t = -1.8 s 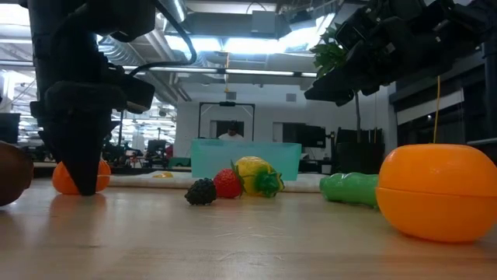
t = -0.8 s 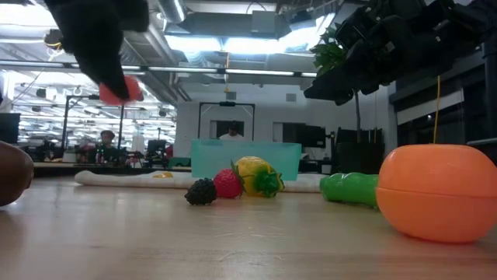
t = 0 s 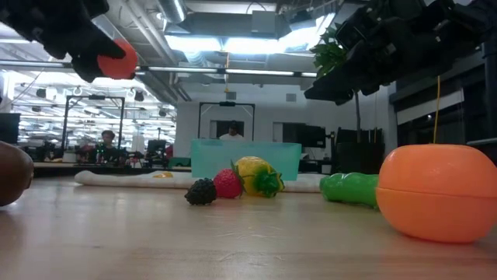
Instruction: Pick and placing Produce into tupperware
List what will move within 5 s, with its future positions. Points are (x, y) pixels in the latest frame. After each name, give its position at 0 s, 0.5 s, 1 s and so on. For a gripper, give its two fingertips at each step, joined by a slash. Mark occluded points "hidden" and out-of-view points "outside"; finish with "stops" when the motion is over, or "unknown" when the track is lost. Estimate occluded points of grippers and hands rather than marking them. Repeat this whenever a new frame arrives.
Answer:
small orange toy fruit: (117, 59) (124, 67) (130, 75) (149, 85) (181, 92) (212, 100) (223, 113) (229, 121) hidden hidden hidden
robot's left gripper: (134, 75)/(123, 58) (127, 70)/(105, 48) (147, 87)/(141, 73) (164, 88)/(161, 75) (193, 98)/(193, 87) (234, 109)/(237, 101) (238, 126)/(239, 116) (242, 142)/(244, 136) (257, 158)/(259, 154) (250, 172)/(252, 170) (249, 172)/(252, 170)
robot's right gripper: (313, 89)/(304, 98) (314, 84)/(305, 95) (299, 87)/(299, 96) (297, 87)/(299, 96) (296, 93)/(299, 101) (297, 98)/(301, 106) (297, 98)/(301, 106) (297, 98)/(300, 106) (298, 100)/(301, 108) stops

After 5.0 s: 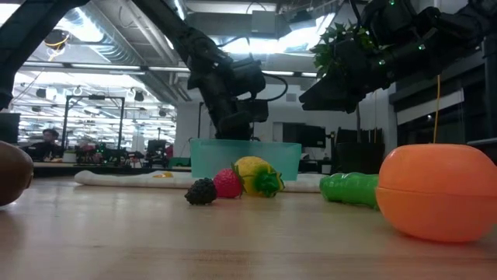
robot's left gripper: (249, 172)/(252, 170) (248, 172)/(251, 171) (250, 121)/(251, 116) (215, 88)/(212, 78) (178, 58)/(167, 43) (163, 65)/(156, 52) (159, 72)/(153, 60) stops
robot's right gripper: (299, 103)/(302, 110) (299, 103)/(302, 110) (298, 99)/(301, 107) (298, 86)/(299, 95) (319, 59)/(317, 69) (348, 63)/(343, 75) (382, 74)/(372, 89) (411, 57)/(399, 76) (428, 65)/(423, 83) (414, 79)/(424, 92) (391, 99)/(407, 107)

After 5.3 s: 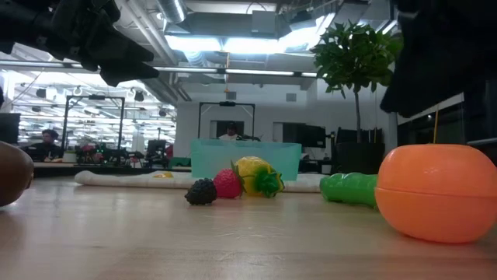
green toy pea pod: (357, 190) (357, 190) (357, 190) (357, 190) (358, 189) (359, 188) (359, 187) (355, 172) (341, 101) (338, 68) (345, 33)
robot's right gripper: (385, 117)/(404, 122) (357, 124)/(383, 129) (341, 132)/(370, 139) (339, 157)/(369, 163) (347, 196)/(375, 200) (361, 214)/(384, 214) (371, 217)/(380, 215) (365, 202)/(373, 202) (334, 105)/(340, 111) (333, 76)/(333, 86) (347, 35)/(340, 47)

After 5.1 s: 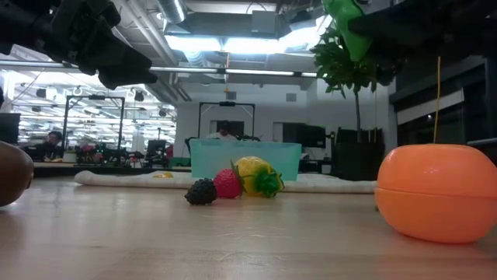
green toy pea pod: (347, 25) (321, 42) (289, 72) (257, 95) (253, 117) (254, 121) hidden hidden hidden hidden hidden
robot's right gripper: (346, 30)/(339, 42) (313, 49)/(313, 57) (282, 82)/(285, 87) (247, 104)/(252, 109) (247, 125)/(252, 129) (255, 123)/(260, 127) (246, 150)/(252, 153) (240, 148)/(248, 152) (238, 118)/(245, 122) (239, 96)/(244, 99) (258, 89)/(262, 93)

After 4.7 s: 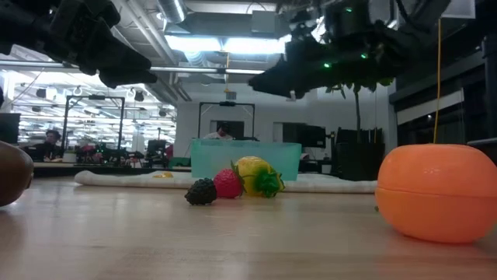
robot's left gripper: (157, 78)/(150, 66) (154, 90)/(155, 80) (148, 103)/(158, 97) (147, 127)/(163, 128) (150, 144)/(166, 148) (150, 144)/(169, 148) (156, 148)/(175, 150) (154, 168)/(174, 173) (155, 171)/(173, 175) (158, 171)/(173, 174) (159, 170)/(174, 173)
robot's right gripper: (249, 85)/(253, 90) (258, 90)/(261, 94) (258, 86)/(262, 91) (259, 87)/(263, 92) (259, 94)/(263, 97) stops

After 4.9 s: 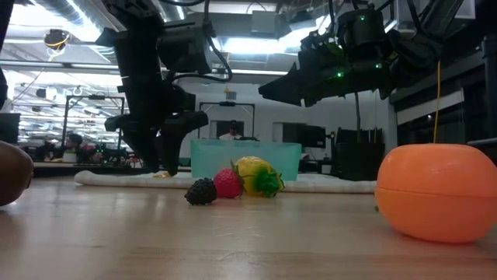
small yellow fruit slice: (163, 175) (163, 175) (163, 175) (163, 175) (162, 163) (158, 135) (155, 106) (158, 91) (166, 86) (175, 81) (180, 82)
robot's left gripper: (158, 171)/(173, 174) (160, 170)/(174, 173) (161, 177)/(174, 180) (161, 177)/(171, 180) (166, 177)/(167, 177) (167, 123)/(167, 123) (146, 113)/(146, 113) (164, 64)/(164, 63) (156, 48)/(156, 47) (180, 58)/(180, 58) (185, 86)/(185, 86)
robot's right gripper: (259, 94)/(262, 98) (259, 94)/(262, 98) (259, 94)/(262, 98) (259, 94)/(262, 98) (259, 94)/(262, 98) (258, 92)/(262, 97) (258, 89)/(260, 95) (291, 72)/(286, 80) (300, 59)/(291, 67) (291, 68)/(289, 76) (290, 71)/(289, 79)

